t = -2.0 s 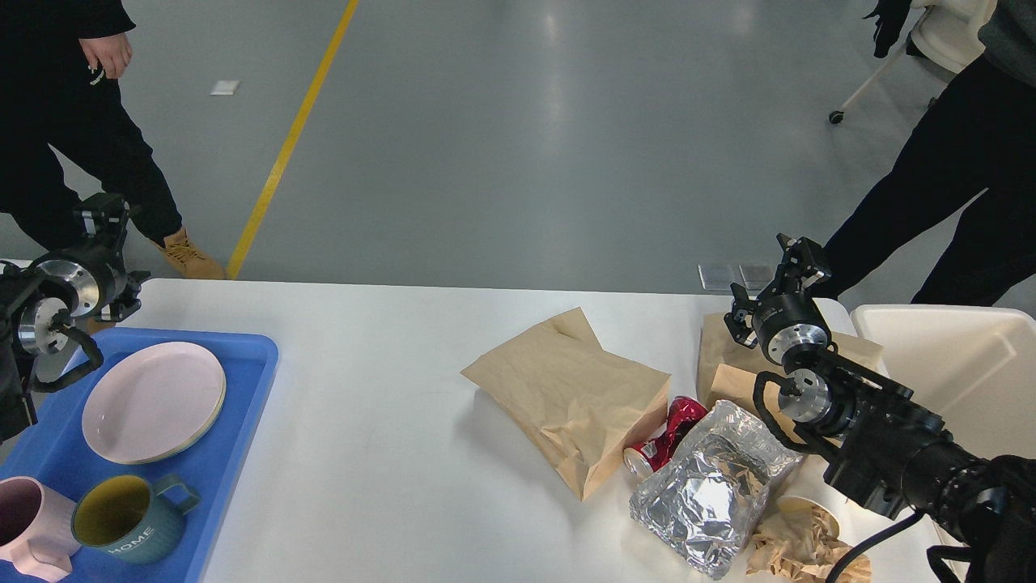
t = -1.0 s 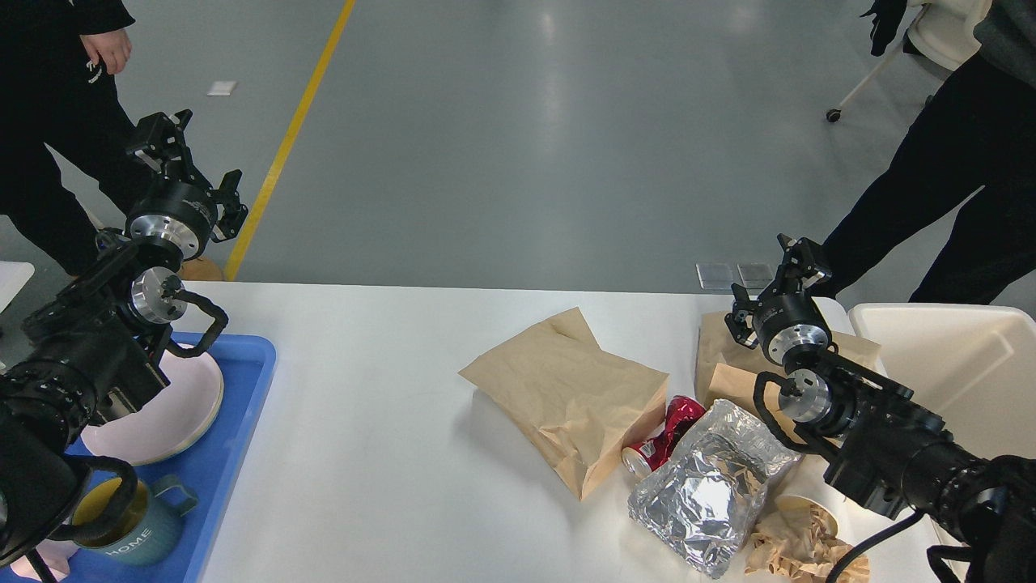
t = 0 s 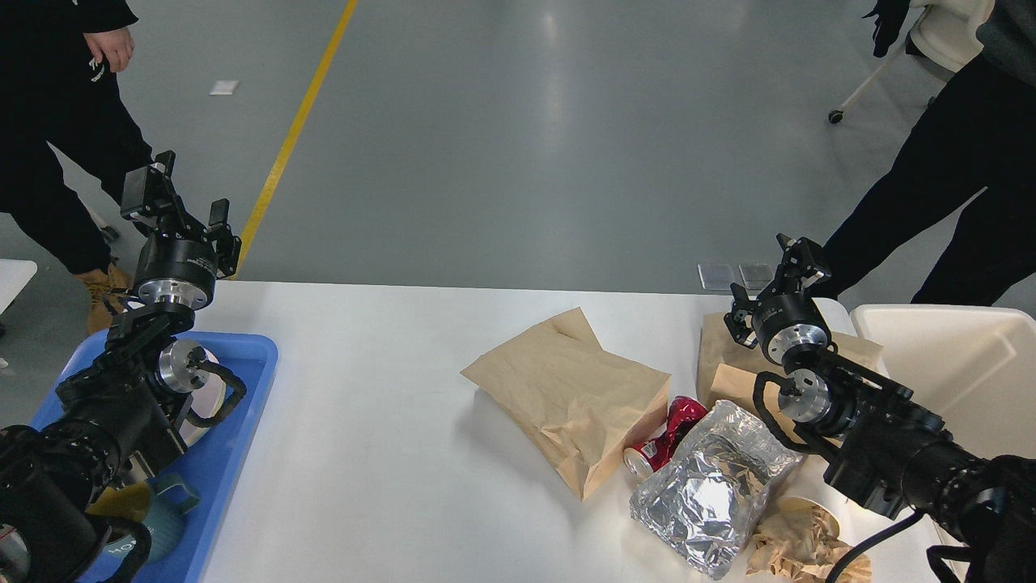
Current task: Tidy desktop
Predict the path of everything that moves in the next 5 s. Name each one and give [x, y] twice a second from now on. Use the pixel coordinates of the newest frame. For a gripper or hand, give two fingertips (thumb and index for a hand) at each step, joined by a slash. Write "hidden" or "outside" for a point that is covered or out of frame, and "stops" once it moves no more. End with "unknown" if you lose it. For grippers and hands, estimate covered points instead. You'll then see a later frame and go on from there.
robot's left gripper: [170, 155]/[219, 199] [172, 176]/[219, 219] stops
robot's right gripper: [784, 238]/[743, 282] [784, 238]/[742, 282] [783, 238]/[742, 282] [784, 238]/[742, 282] [790, 222]/[748, 268] [847, 138]/[796, 188] [851, 102]/[815, 161] [703, 185]/[747, 215] [700, 236]/[763, 256] [663, 303]/[729, 328] [615, 284]/[667, 319]

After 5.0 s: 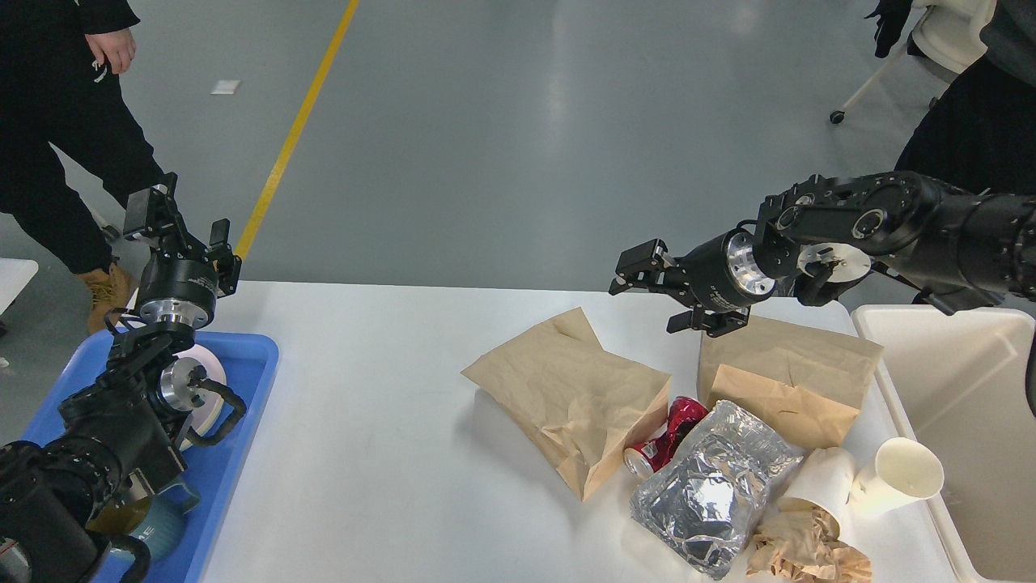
large crumpled brown paper bag: [571, 395] [571, 395] [571, 395] [571, 395] [573, 397] [561, 395] [615, 337] [754, 147] [1016, 356] [995, 450] [983, 504]
robot's right gripper: [615, 284]/[667, 319] [620, 288]/[673, 324] [633, 319]/[687, 352] [633, 367]/[685, 398] [616, 396]/[644, 411] [627, 382]/[627, 382] [656, 247]/[656, 247] [864, 128]/[864, 128] outside outside [818, 249]/[877, 276]

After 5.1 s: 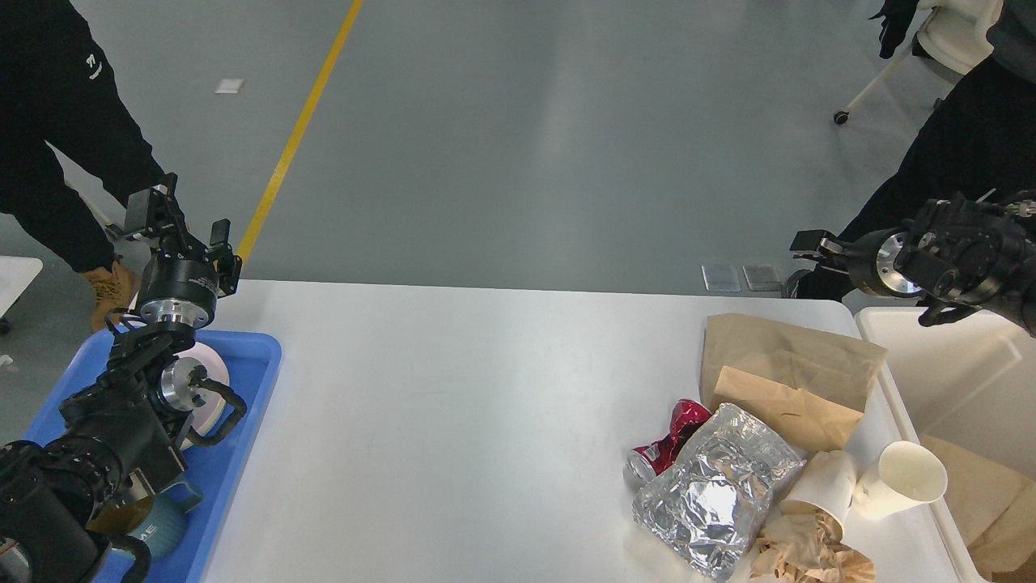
white paper cup: [895, 476] [895, 476] [895, 476] [895, 476] [895, 476] [903, 479] [923, 486] [954, 346] [991, 237] hidden hidden
hand on the left: outside [28, 46]/[24, 60] [66, 26]/[87, 39] [64, 42]/[85, 55] [42, 79]/[39, 100] outside [61, 67]/[48, 92] [17, 87]/[34, 100] [124, 68]/[139, 83] [146, 54]/[159, 65] [109, 72]/[125, 86]
robot's right gripper: [793, 248]/[852, 274] [670, 252]/[738, 274] [714, 407]/[778, 431] [783, 424]/[850, 447] [823, 427]/[890, 446] [882, 473]/[882, 473] [903, 460]/[903, 460] [932, 323]/[932, 323] [1002, 218]/[1002, 218] outside [962, 253]/[1034, 286]

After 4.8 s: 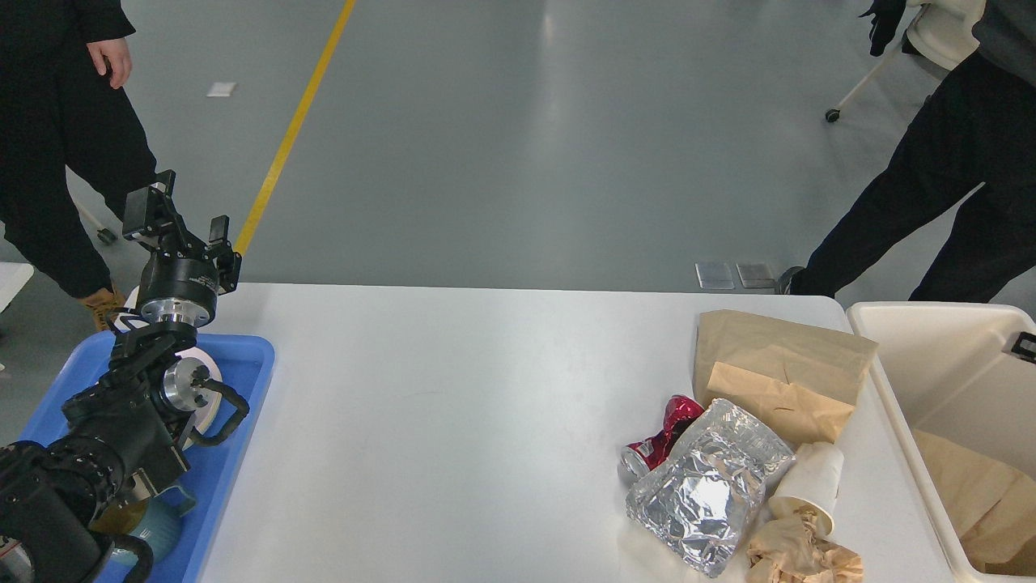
folded brown paper bag: [785, 377] [785, 377] [785, 377] [785, 377] [780, 378] [782, 382] [787, 349] [808, 179] [932, 232] [989, 372] [980, 452]
hand on the left: [100, 73]/[117, 87] [125, 71]/[141, 85] [104, 80]/[120, 93] [118, 75]/[134, 87] [121, 71]/[137, 82] [120, 70]/[134, 81] [110, 74]/[126, 87] [122, 61]/[138, 71] [92, 72]/[107, 85] [114, 66]/[129, 77] outside
robot's right gripper: [1016, 326]/outside [828, 182]/[899, 213] [855, 327]/[924, 356] [856, 360]/[919, 392] [840, 358]/[900, 391] [844, 390]/[847, 392] [836, 359]/[836, 359] [864, 170]/[864, 170] [1033, 214]/[1033, 214] outside [1023, 309]/outside

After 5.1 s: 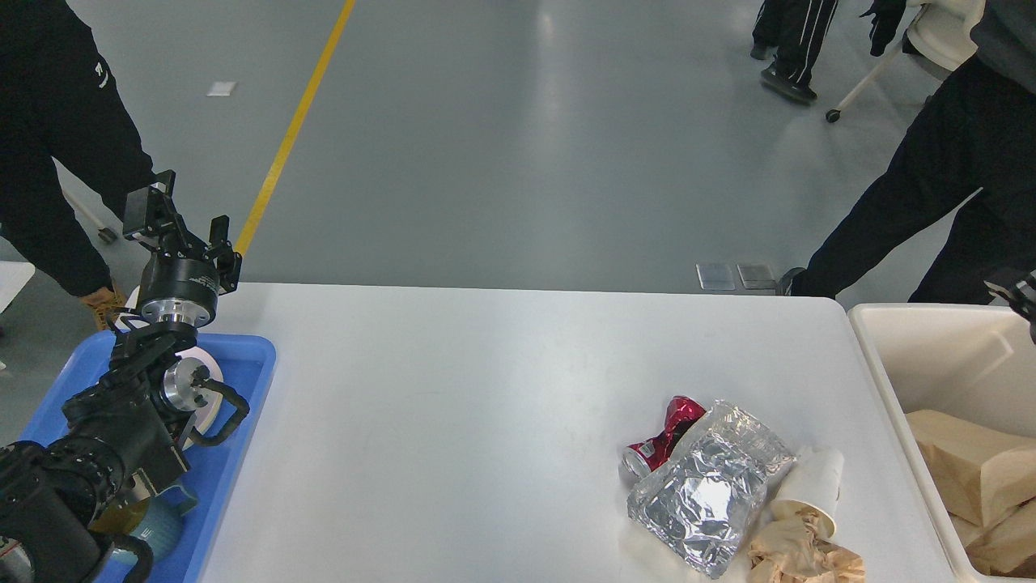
crushed red can: [667, 439] [667, 439] [667, 439] [667, 439] [664, 440] [655, 444] [645, 444] [640, 444] [669, 339] [792, 177] [856, 265]
hand on the right: outside outside [884, 78]/[890, 91] [980, 93]/[968, 108] [966, 97]/[991, 120] outside outside outside outside outside outside
robot's right gripper: [988, 262]/outside [720, 218]/[787, 245] [658, 372]/[719, 400] [622, 386]/[675, 422] [631, 393]/[679, 431] [622, 407]/[661, 436] [643, 437]/[643, 437] [641, 433]/[641, 433] [674, 313]/[674, 313] [808, 174]/[808, 174] outside

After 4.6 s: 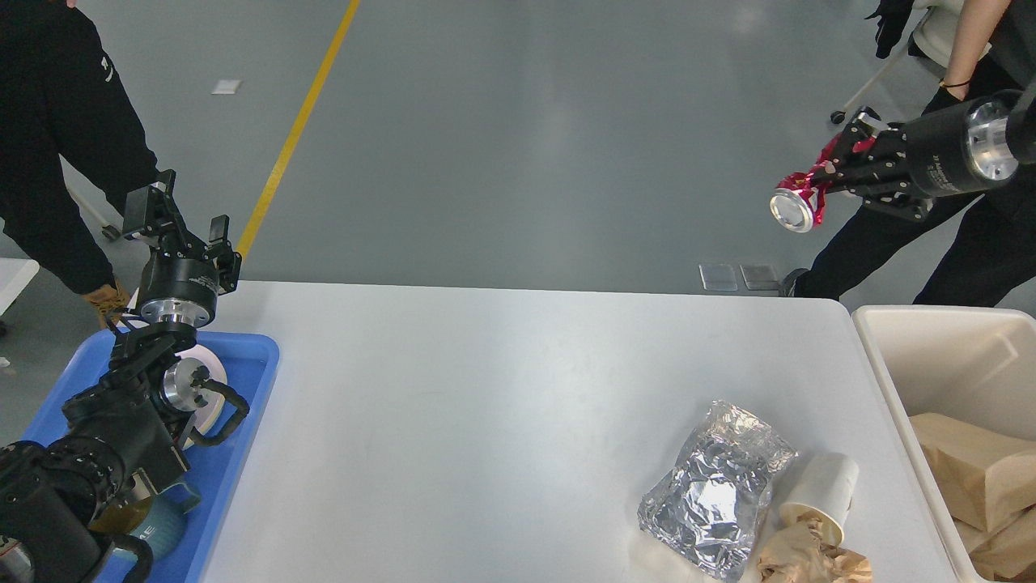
crushed red can: [814, 183] [869, 289] [923, 395] [915, 418] [915, 418] [915, 418] hidden hidden hidden [915, 418] [915, 418]
silver foil bag: [717, 489] [717, 489] [717, 489] [717, 489] [717, 489] [717, 489] [717, 490] [715, 492] [714, 440] [763, 317] [899, 237]
robot's right gripper: [869, 188]/[869, 188] outside [1034, 377]/outside [844, 251]/[903, 285] [730, 211]/[800, 243] [690, 407]/[753, 439] [651, 429]/[707, 463] [663, 469]/[663, 469] [669, 430]/[669, 430] [740, 222]/[740, 222] [899, 180]/[899, 180]

